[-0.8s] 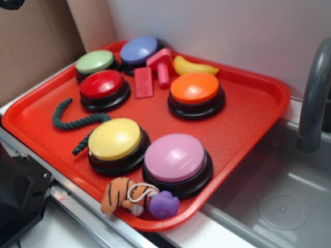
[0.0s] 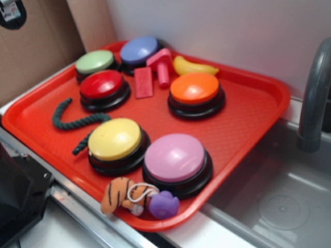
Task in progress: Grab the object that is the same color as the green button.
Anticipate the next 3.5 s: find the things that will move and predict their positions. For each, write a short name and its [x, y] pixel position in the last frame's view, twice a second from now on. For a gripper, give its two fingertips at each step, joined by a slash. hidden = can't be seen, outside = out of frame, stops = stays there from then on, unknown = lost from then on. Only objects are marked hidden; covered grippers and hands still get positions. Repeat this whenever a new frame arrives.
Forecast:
dark green rope: [79, 124] [79, 124] [79, 124] [79, 124] [78, 124] [77, 124] [75, 119] [73, 115]
black robot gripper: [14, 28]/[17, 6] [26, 61]/[28, 35] [42, 94]/[42, 67] [61, 122]/[60, 95] [73, 139]/[70, 111] [77, 141]/[74, 121] [69, 131]/[67, 118] [61, 124]/[59, 113]

